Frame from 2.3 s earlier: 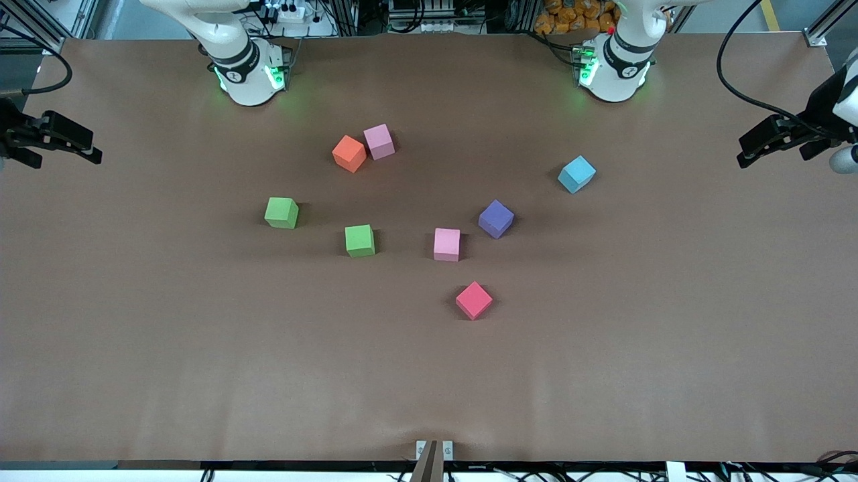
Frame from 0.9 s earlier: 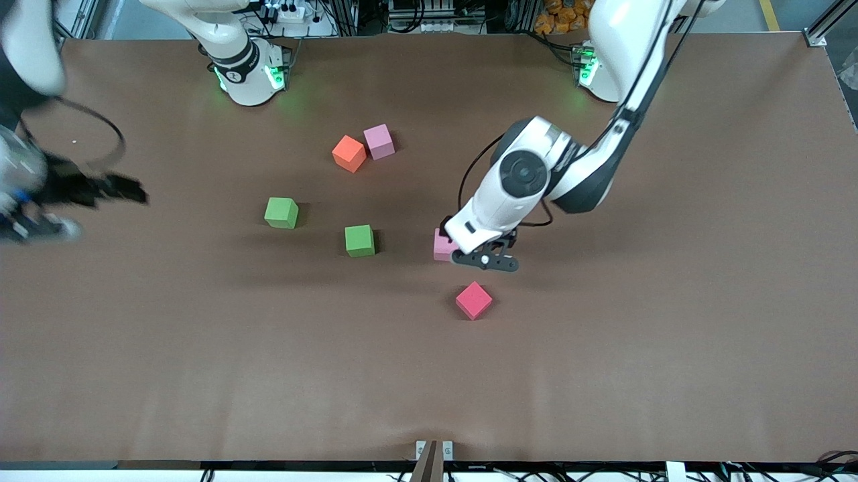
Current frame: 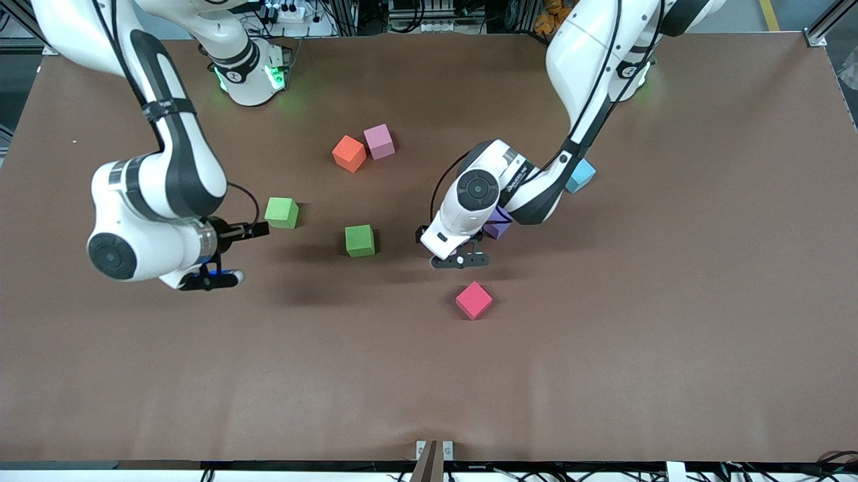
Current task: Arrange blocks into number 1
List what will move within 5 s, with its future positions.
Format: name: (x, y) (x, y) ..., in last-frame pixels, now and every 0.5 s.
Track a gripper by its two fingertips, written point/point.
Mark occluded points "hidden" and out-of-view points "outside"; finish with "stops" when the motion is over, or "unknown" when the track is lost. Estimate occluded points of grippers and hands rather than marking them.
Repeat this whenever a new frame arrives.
green block: (282, 213) (282, 213) (282, 213) (282, 213) (285, 211) (292, 209) (303, 206) (314, 202) (405, 167) (428, 162) (439, 163)
robot's left gripper: (426, 244)/(461, 242) (428, 245)/(455, 245) (420, 217)/(441, 217) (424, 182)/(444, 182) (431, 187)/(457, 186) (421, 198)/(457, 194) (491, 229)/(529, 223) (501, 239)/(529, 218) (494, 240)/(520, 217) (489, 234)/(515, 212) (488, 228)/(514, 207)
robot's right gripper: (228, 230)/(265, 227) (252, 202)/(287, 202) (249, 201)/(282, 204) (255, 206)/(287, 209) (258, 209)/(290, 212) (264, 208)/(295, 213) (280, 206)/(300, 211) (300, 202)/(321, 203) (393, 161)/(415, 160) (418, 154)/(440, 153) (428, 152)/(449, 150)

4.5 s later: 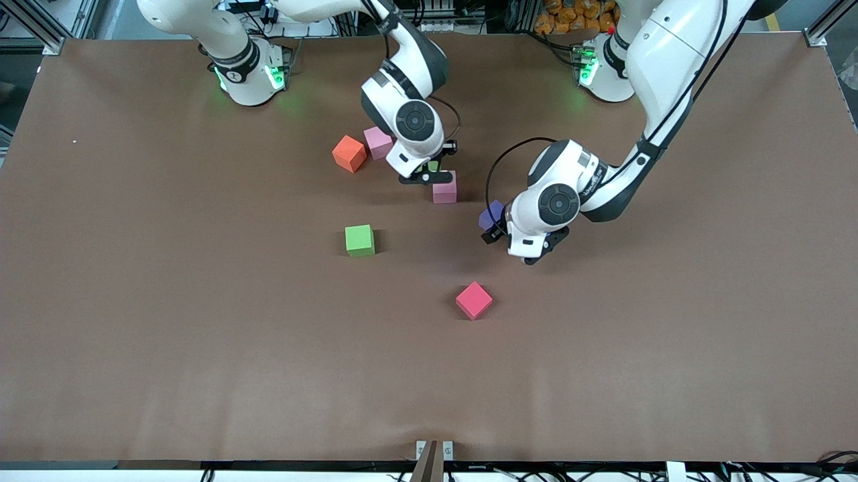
purple block: (496, 218) (496, 218) (494, 220) (490, 225) (480, 226) (462, 221) (449, 218) hidden hidden hidden hidden
robot's left gripper: (489, 233)/(515, 212) (488, 228)/(514, 207) (488, 228)/(513, 207) (488, 232)/(504, 218) (476, 241)/(496, 231) (459, 234)/(481, 231) (435, 211)/(457, 212) (440, 216)/(461, 217) (438, 214)/(459, 215) (432, 213)/(453, 213) (434, 217)/(459, 216)
robot's right gripper: (419, 154)/(440, 153) (429, 152)/(450, 151) (433, 160)/(454, 159) (436, 163)/(457, 162) (427, 175)/(460, 174) (385, 200)/(421, 201) (323, 252)/(360, 249) (342, 251)/(377, 247) (343, 248)/(377, 243) (349, 247)/(373, 243) (354, 233)/(375, 230)

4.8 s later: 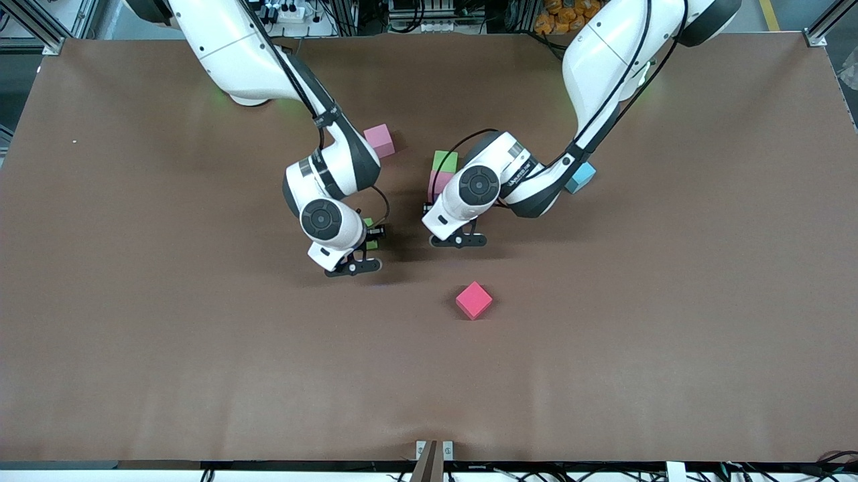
green block: (363, 234) (375, 226) (387, 218) (405, 231) (428, 250) (444, 251) (446, 242) (444, 238) hidden (432, 230) (432, 230)
robot's left gripper: (434, 215)/(455, 215) (429, 218)/(462, 218) (431, 221)/(465, 220) (488, 258)/(525, 250) (506, 291)/(541, 279) stops
robot's right gripper: (352, 241)/(373, 237) (364, 221)/(385, 218) (375, 215)/(397, 212) (391, 235)/(413, 232) (415, 255)/(437, 251) (432, 256)/(454, 253) (435, 246)/(456, 243) (431, 240)/(452, 237) (415, 239)/(448, 237) (410, 252)/(446, 251) (341, 272)/(380, 272)

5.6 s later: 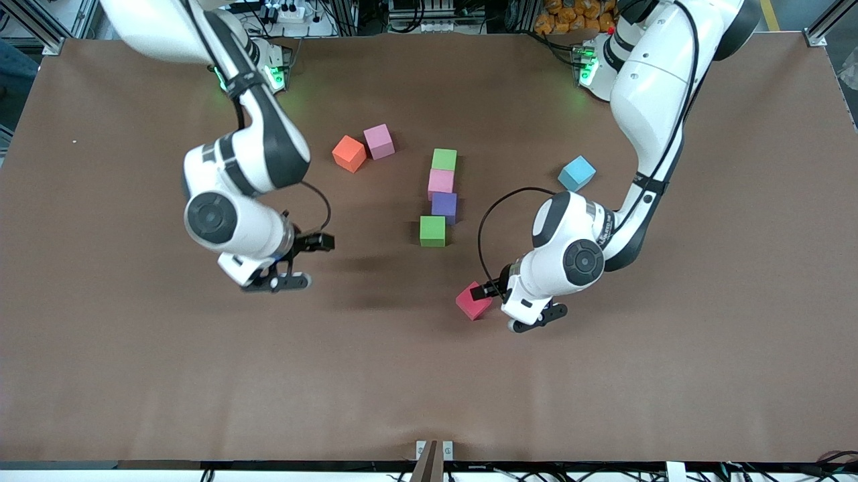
red block: (473, 300) (473, 300) (473, 300) (470, 299) (459, 292) (451, 280) (444, 268) (439, 258) (437, 256) hidden hidden
robot's left gripper: (477, 294)/(509, 282) (470, 307)/(501, 294) (462, 315)/(491, 301) (457, 313)/(485, 299) (449, 304)/(469, 295) (430, 282)/(451, 276) (430, 272)/(452, 268) (424, 265)/(446, 262) (421, 263)/(450, 260) (416, 258)/(449, 255) (420, 250)/(459, 248)
robot's right gripper: (285, 252)/(324, 249) (294, 215)/(332, 214) (289, 207)/(326, 207) (232, 215)/(270, 216) (179, 231)/(218, 230) (75, 231)/(121, 227) (20, 173)/(76, 172) (42, 151)/(101, 145) (59, 166)/(116, 159) (76, 154)/(129, 147) (72, 152)/(126, 145)

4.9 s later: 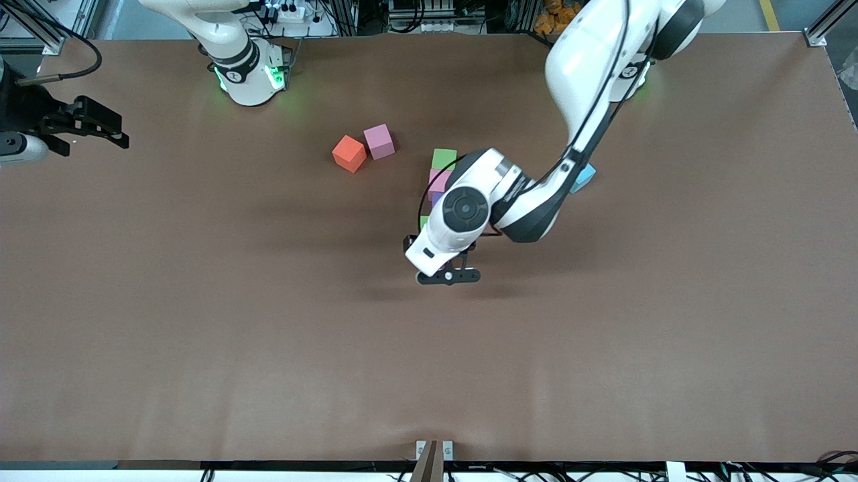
robot's left gripper: (416, 250)/(454, 249) (490, 255)/(534, 248) (601, 239)/(652, 232) (696, 216)/(752, 215) (732, 196)/(791, 197) (739, 191)/(799, 192) (731, 190)/(791, 192) (730, 190)/(789, 192) stops
robot's right gripper: (73, 151)/(127, 144) (77, 159)/(132, 150) (73, 163)/(127, 155) (68, 171)/(123, 164) (58, 175)/(113, 170) (68, 184)/(121, 179) (72, 188)/(125, 183) (68, 178)/(122, 172) (59, 177)/(113, 173) stops

